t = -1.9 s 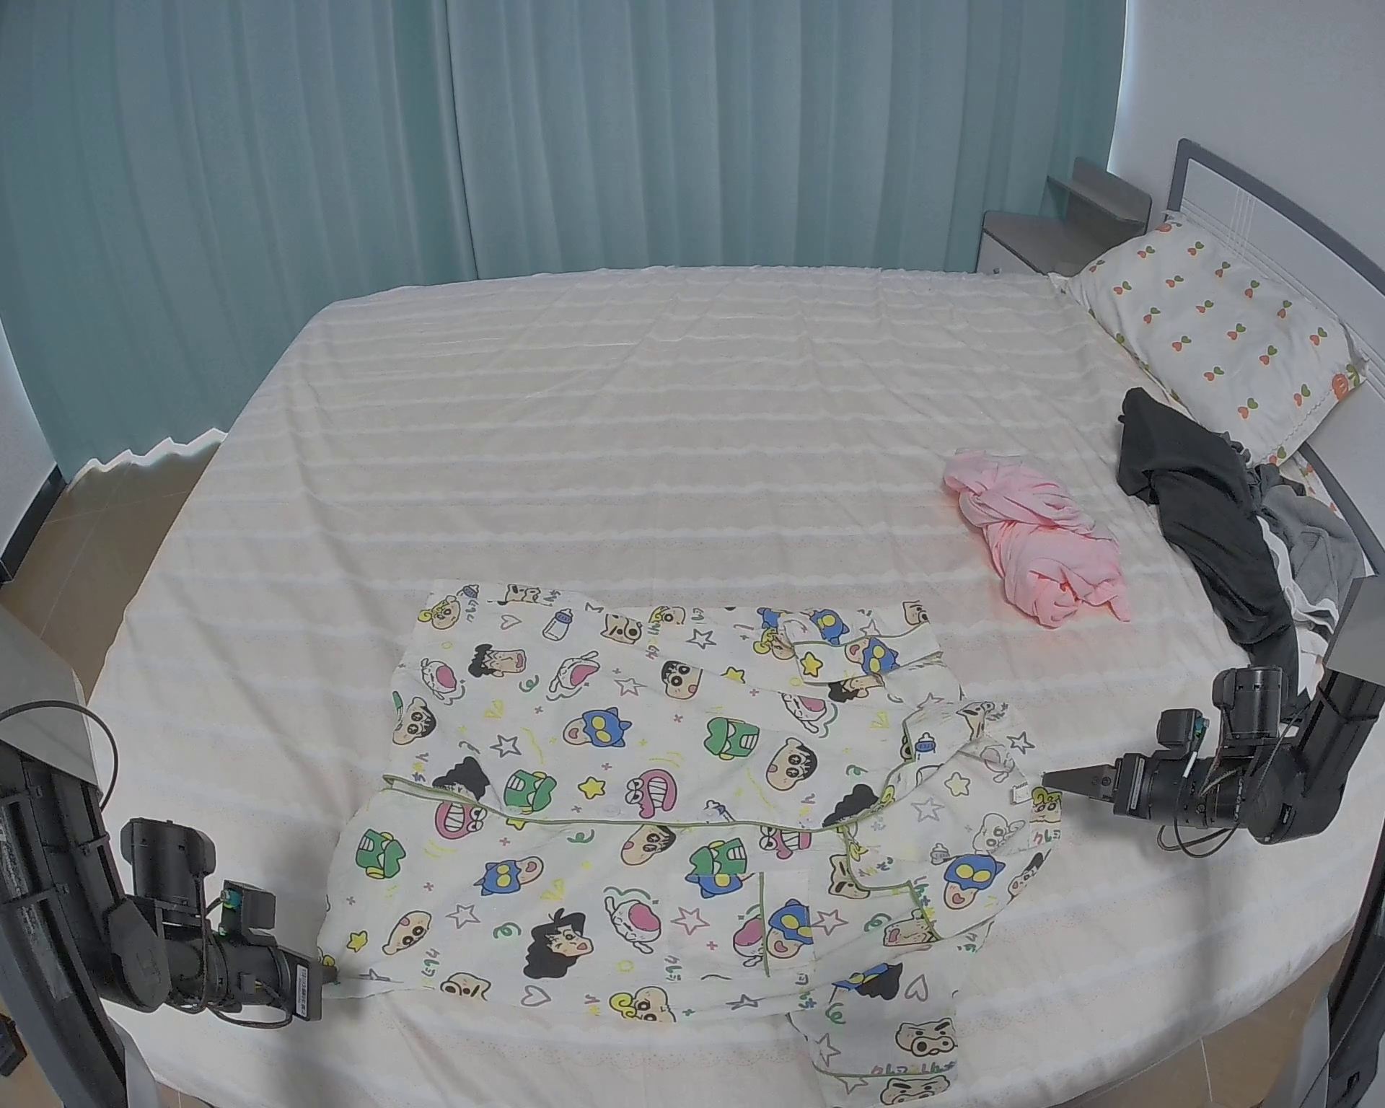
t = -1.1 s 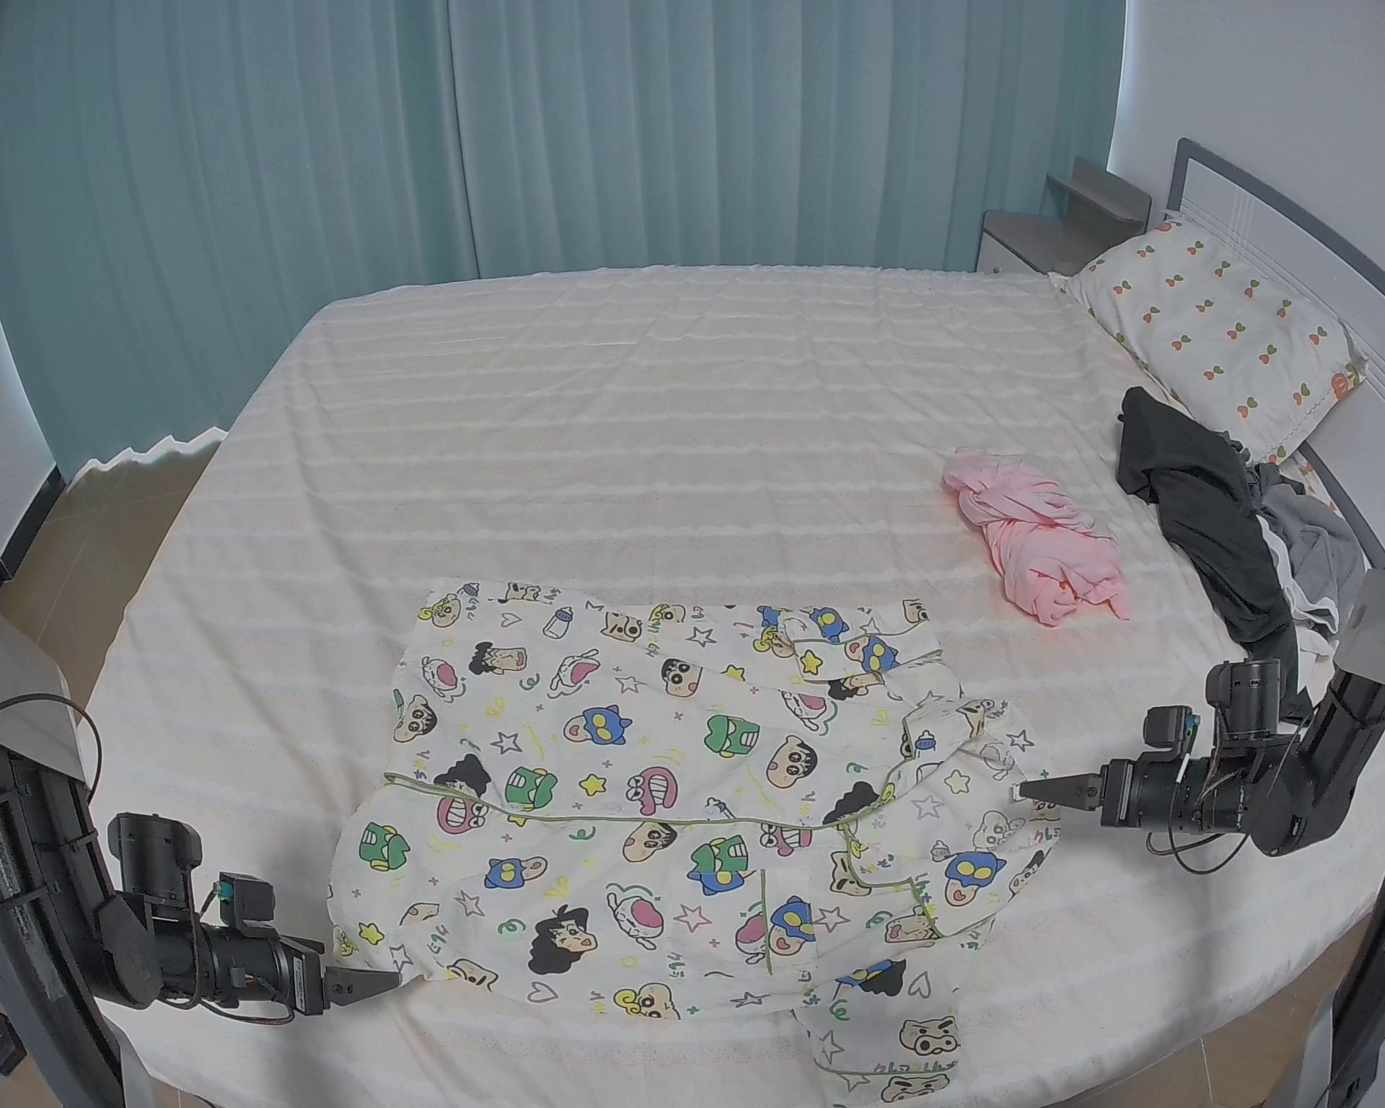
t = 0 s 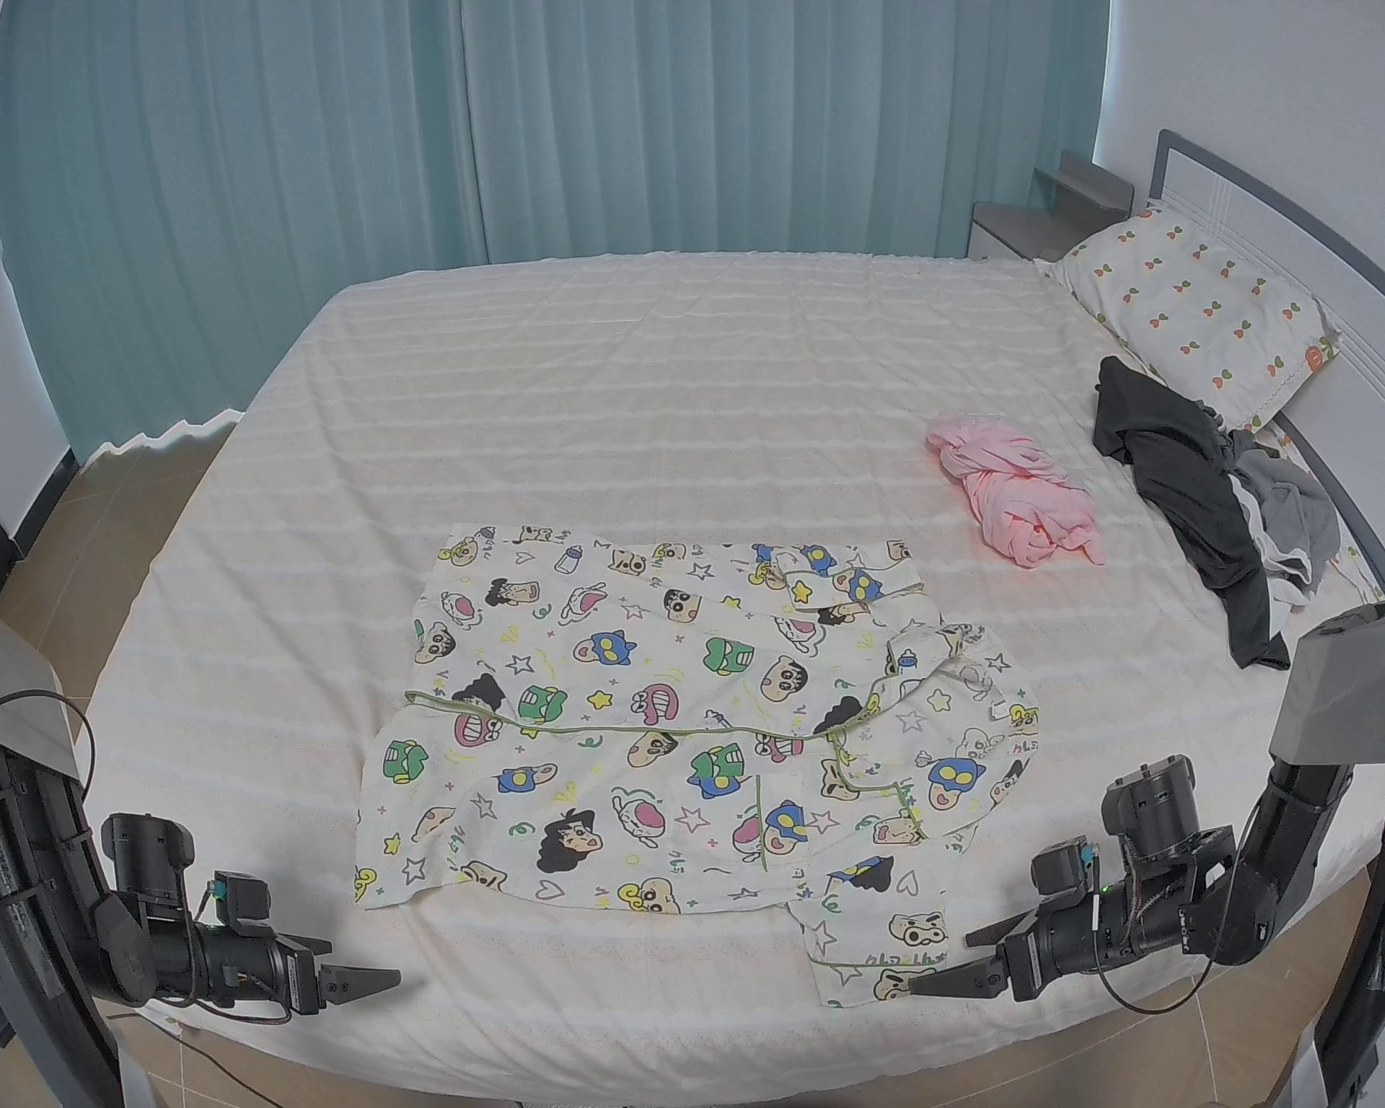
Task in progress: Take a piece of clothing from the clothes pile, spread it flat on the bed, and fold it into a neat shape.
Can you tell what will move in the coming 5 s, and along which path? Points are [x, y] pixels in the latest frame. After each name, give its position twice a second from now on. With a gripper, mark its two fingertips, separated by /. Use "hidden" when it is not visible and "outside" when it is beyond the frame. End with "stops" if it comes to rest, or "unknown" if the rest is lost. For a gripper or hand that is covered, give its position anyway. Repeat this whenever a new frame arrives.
white cartoon-print shirt: [699, 738] [699, 738] [700, 744] [701, 749] [701, 751] [701, 751] [701, 751] [701, 751] [701, 751] [696, 760] [692, 769]
robot's left gripper: [329, 949]/[395, 976] [333, 955]/[399, 981] [334, 957]/[400, 984] [334, 958]/[401, 986] [336, 943]/[402, 961] [356, 905]/[436, 885] [387, 919]/[468, 878] [377, 922]/[438, 855] [385, 908]/[439, 837] [389, 866]/[391, 864] [363, 904]/[366, 901]
robot's right gripper: [912, 982]/[969, 940] [879, 972]/[937, 925] [908, 975]/[911, 972] [920, 1040]/[922, 1038] [926, 1053]/[928, 1051] [928, 1050]/[930, 1048] [927, 1051]/[930, 1049] [927, 1052]/[930, 1050] [928, 1054]/[930, 1051] [929, 1057]/[931, 1054] [945, 1073]/[947, 1070]

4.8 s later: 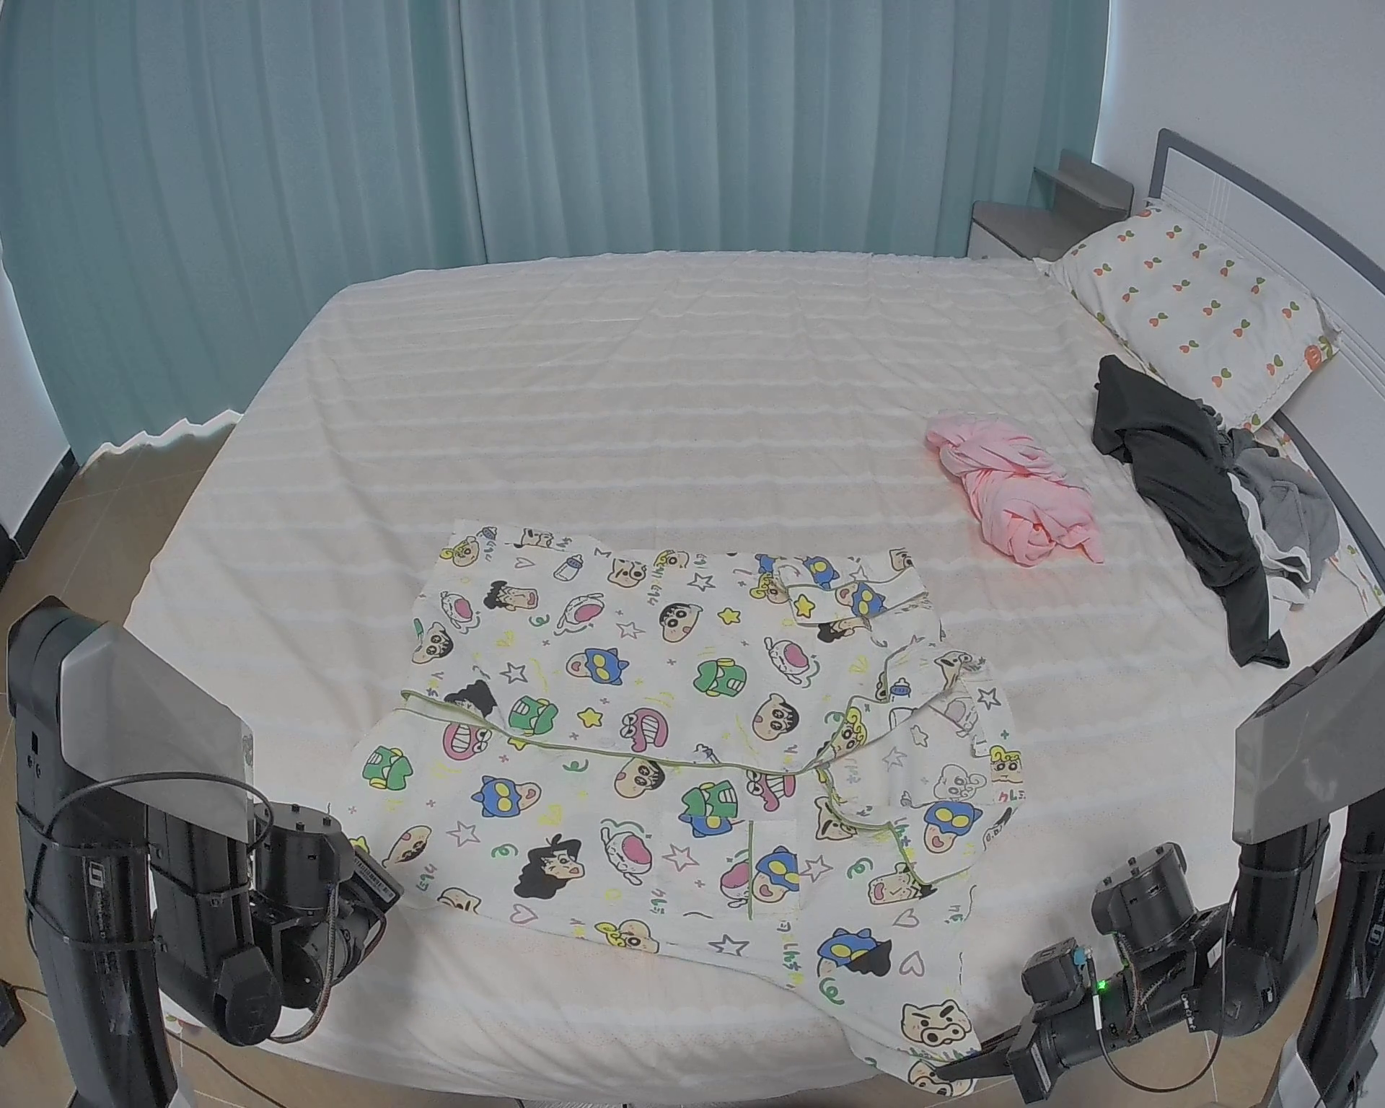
white cartoon-print shirt: [692, 766] [690, 774] [687, 781] [686, 786] [686, 787] [686, 788] [684, 753] [686, 786] [684, 831] [683, 847] [682, 863]
robot's left gripper: [364, 881]/[366, 878] [361, 925]/[364, 923] [373, 956]/[375, 954] [341, 979]/[412, 934] [327, 933]/[394, 877] [290, 823]/[345, 754] [323, 754]/[367, 674] [335, 757]/[379, 678] [337, 759]/[382, 681] [342, 766]/[389, 689] [345, 768]/[392, 691]
robot's right gripper: [941, 1074]/[944, 1071] [950, 1075]/[952, 1072] [965, 1074]/[968, 1071] [955, 1095]/[983, 1060] [949, 1082]/[1007, 1013] [935, 950]/[1000, 901] [880, 703]/[946, 731] [835, 606]/[905, 654] [819, 623]/[890, 672] [824, 635]/[891, 688] [818, 637]/[884, 692]

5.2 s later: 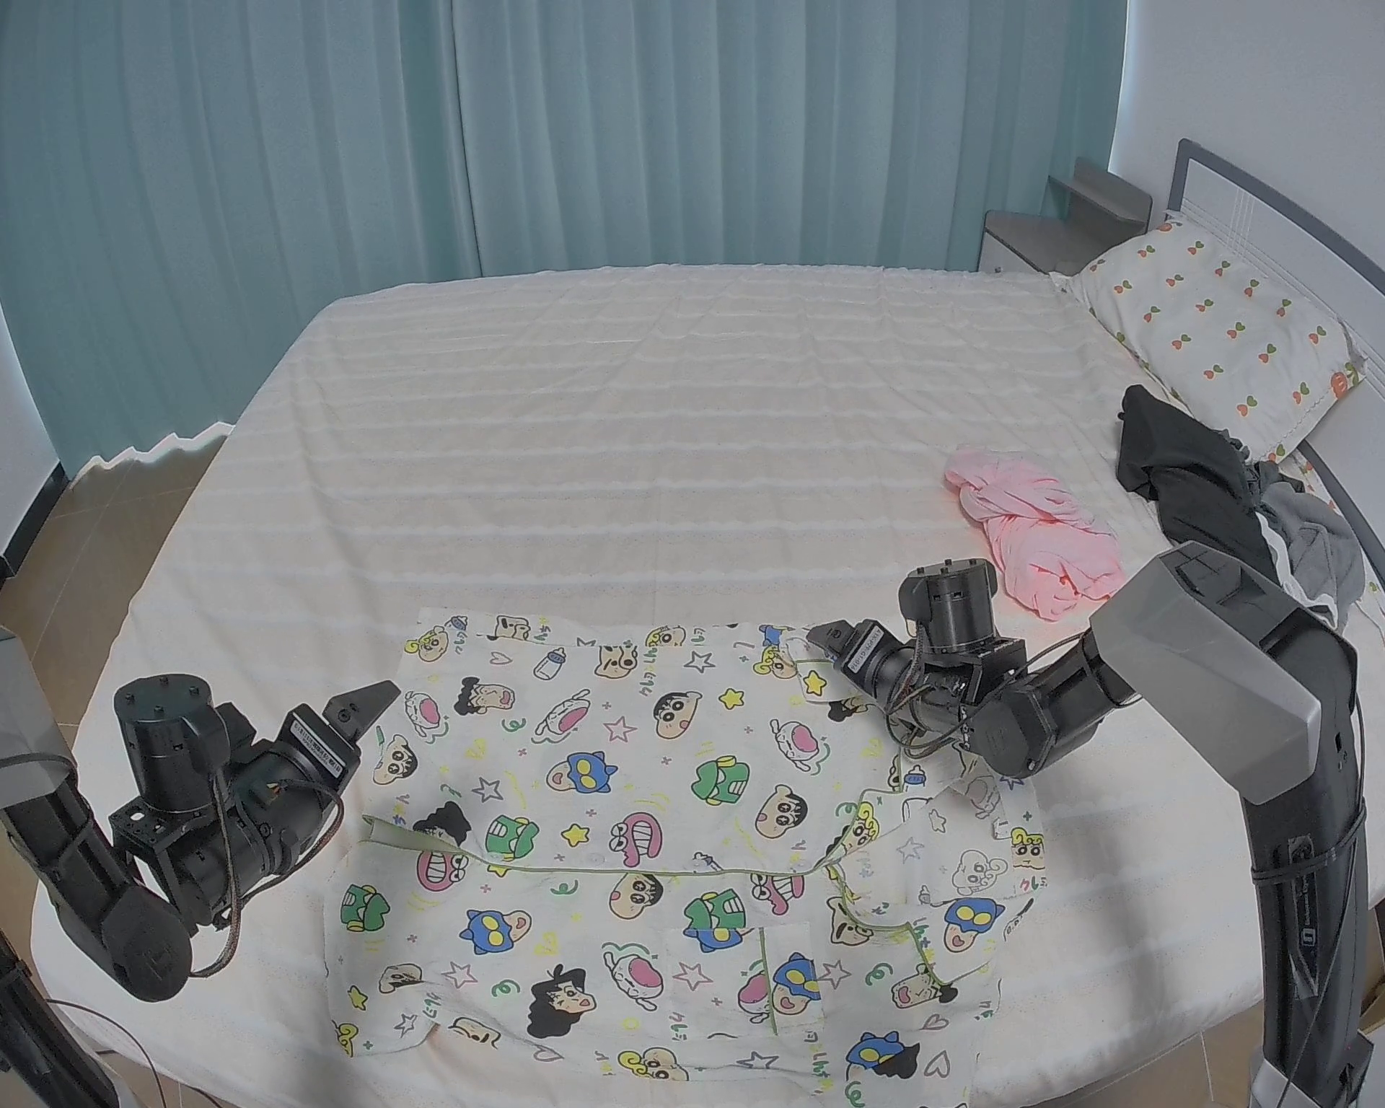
white cartoon-print shirt: [682, 870] [682, 868] [684, 866] [684, 864] [682, 884] [682, 900] [683, 901] [684, 899] [684, 898] [684, 898] [685, 881]
robot's left gripper: [345, 768]/[392, 691] [349, 774]/[396, 698] [352, 780]/[400, 705] [354, 784]/[403, 710] [351, 779]/[396, 700] [354, 784]/[399, 706] [356, 788]/[402, 711] [358, 793]/[404, 716] [359, 795]/[405, 719] [360, 801]/[410, 727] [365, 810]/[418, 739]
robot's right gripper: [815, 638]/[880, 694] [820, 535]/[879, 597] [842, 519]/[899, 578] [841, 490]/[898, 552] [816, 544]/[882, 603] [796, 603]/[868, 657] [784, 609]/[859, 661] [766, 541]/[831, 600] [812, 476]/[876, 541] [886, 598]/[957, 650] [929, 766]/[1008, 797]

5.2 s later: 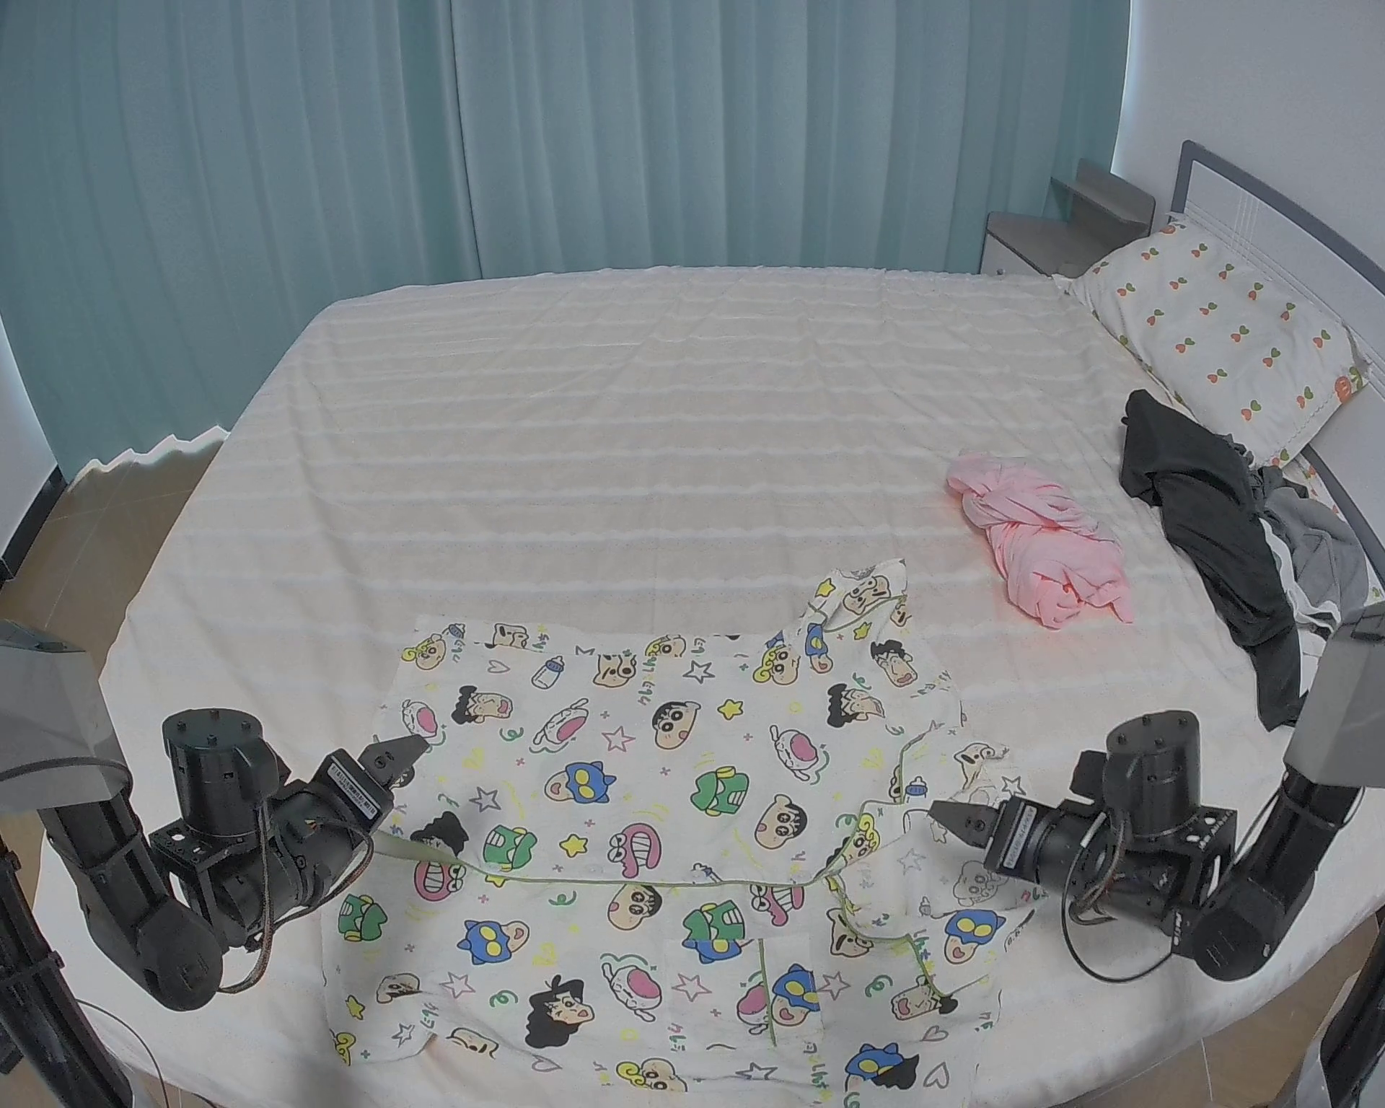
white cartoon-print shirt: [686, 870] [690, 786] [690, 773] [690, 770] [691, 770] [692, 769] [686, 771] stops
robot's left gripper: [367, 815]/[422, 745] [346, 832]/[421, 794] [301, 938]/[383, 962] [316, 932]/[392, 959] [353, 936]/[425, 964] [394, 927]/[400, 928] [356, 941]/[359, 941] [322, 933]/[324, 934] stops
robot's right gripper: [938, 806]/[1019, 831] [963, 862]/[1043, 880] [960, 877]/[1040, 893] [949, 886]/[1030, 899] [945, 891]/[1027, 903] [947, 899]/[1029, 910] [944, 905]/[1026, 916] [927, 931]/[1011, 938] [867, 1022]/[956, 1004] [852, 1064]/[944, 1035] [891, 1062]/[895, 1061]

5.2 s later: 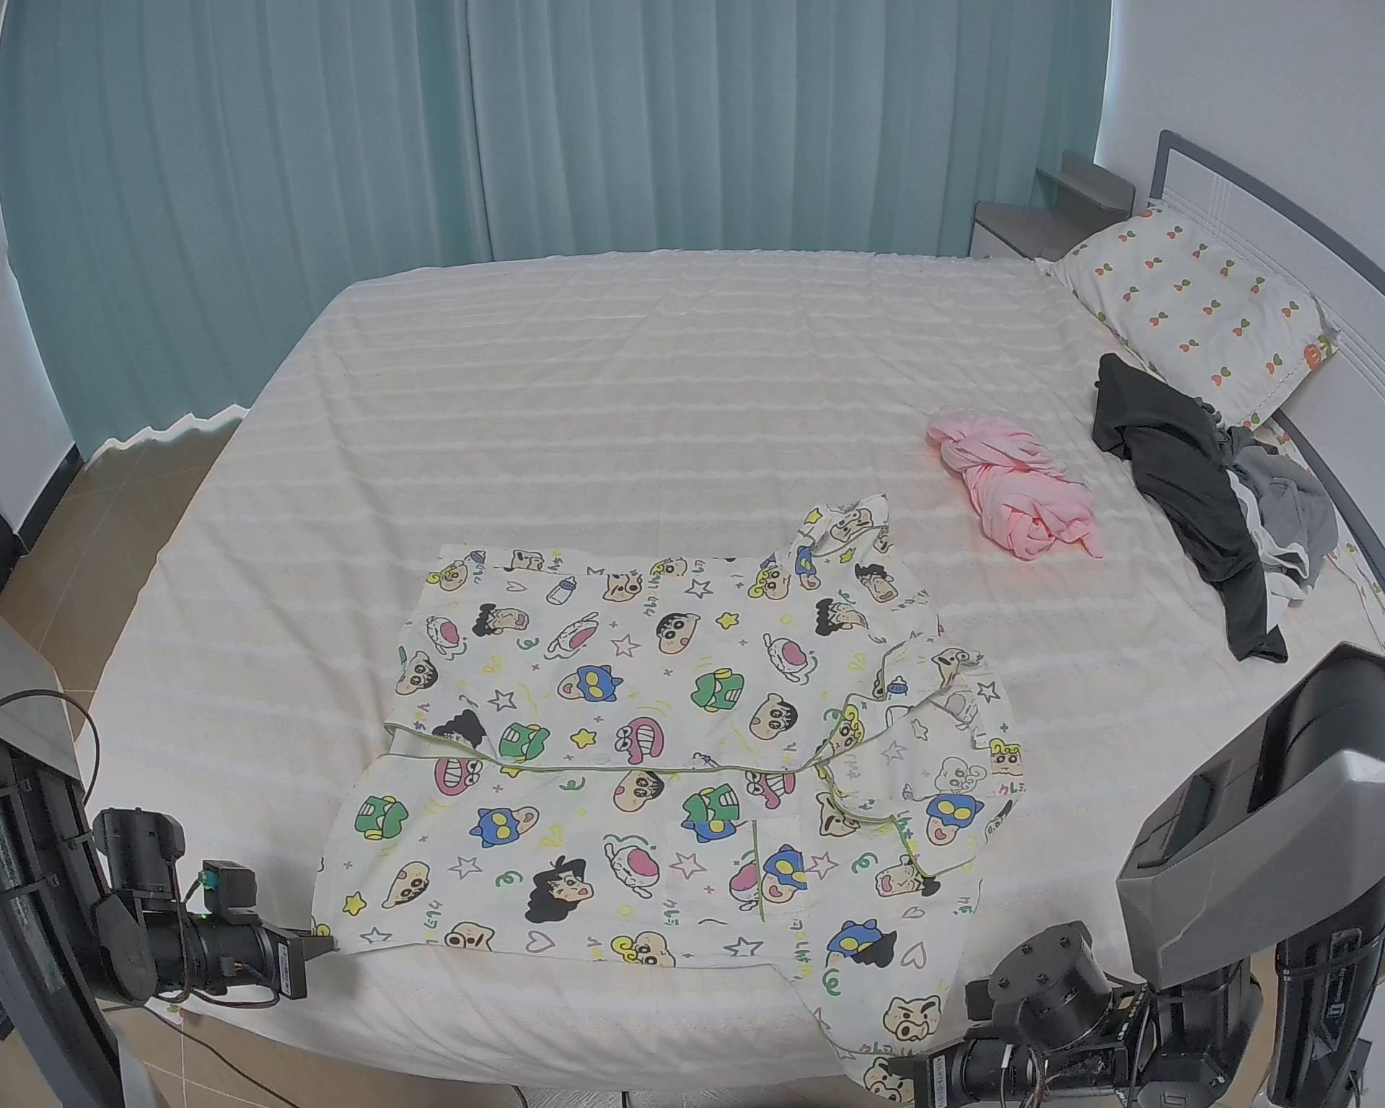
white cartoon-print shirt: [677, 775] [677, 781] [676, 793] [677, 790] [682, 762] [685, 744] [686, 734] stops
robot's left gripper: [328, 941]/[330, 942] [332, 970]/[335, 971] [325, 990]/[328, 991] [317, 955]/[320, 957] [338, 838]/[341, 838] [356, 753]/[359, 753] [386, 721]/[389, 720] [397, 704]/[400, 703] [365, 713]/[433, 682] [357, 731]/[428, 705] [336, 757]/[410, 772]
robot's right gripper: [895, 1063]/[900, 1061] [925, 1089]/[929, 1087] outside/[947, 1106] [931, 1055]/[935, 1054] [953, 938]/[957, 938] [966, 814]/[969, 815] [957, 764]/[960, 766] [953, 748]/[956, 750] [937, 743]/[974, 758] [928, 734]/[993, 764] [936, 742]/[994, 778]

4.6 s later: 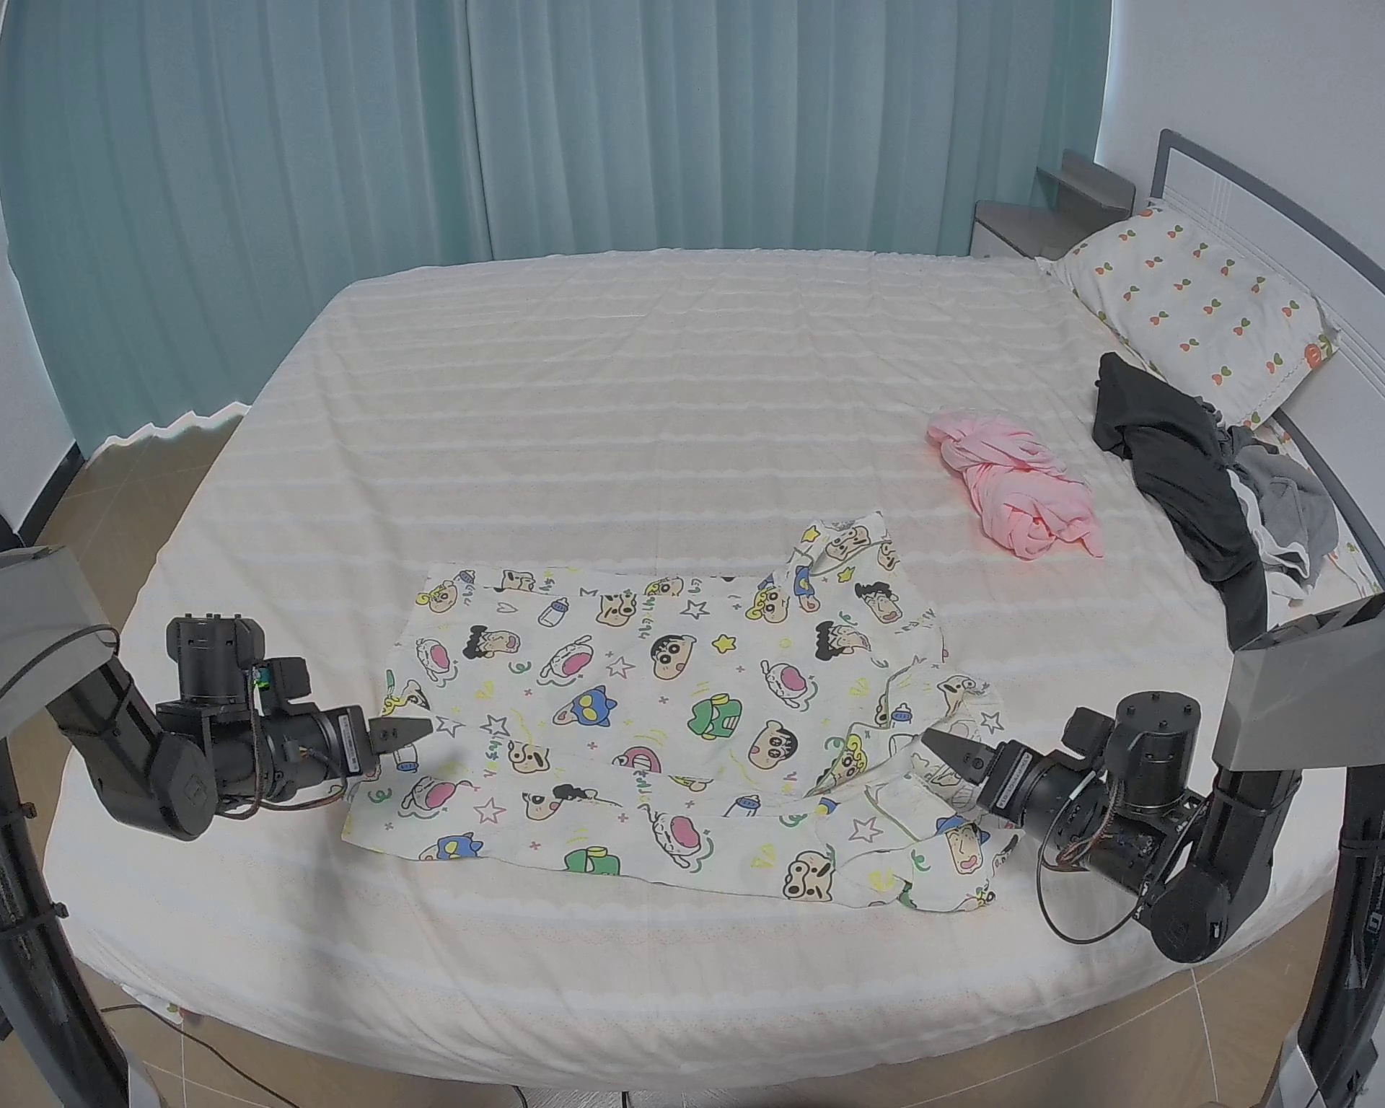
robot's left gripper: [353, 738]/[427, 726] [337, 742]/[410, 758] [358, 752]/[430, 772] [372, 769]/[437, 788] [404, 797]/[407, 798] [387, 797]/[390, 798] [372, 784]/[375, 785] [364, 832]/[367, 833] [362, 874]/[364, 875] [371, 760]/[374, 760] [408, 717]/[410, 716]

